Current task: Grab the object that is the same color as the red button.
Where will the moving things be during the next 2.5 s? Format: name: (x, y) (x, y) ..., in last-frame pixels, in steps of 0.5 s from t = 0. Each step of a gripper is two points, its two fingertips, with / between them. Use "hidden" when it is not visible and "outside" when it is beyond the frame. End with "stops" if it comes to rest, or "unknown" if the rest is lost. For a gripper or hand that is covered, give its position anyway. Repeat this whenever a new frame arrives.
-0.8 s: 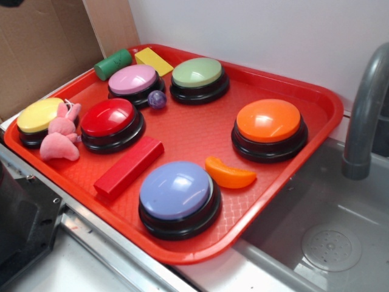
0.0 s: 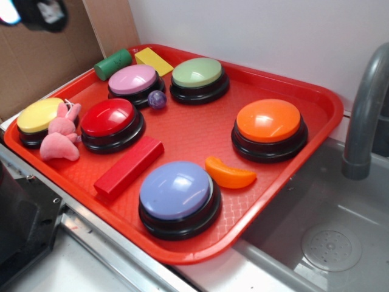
red rectangular block: (129, 167) (129, 167) (129, 167) (128, 168) (128, 166) (133, 144)
robot's right gripper: (22, 30)/(59, 33) (79, 93)/(128, 90) (100, 147)/(148, 139) (115, 175)/(161, 166) (120, 176)/(156, 170) (126, 154)/(161, 153)

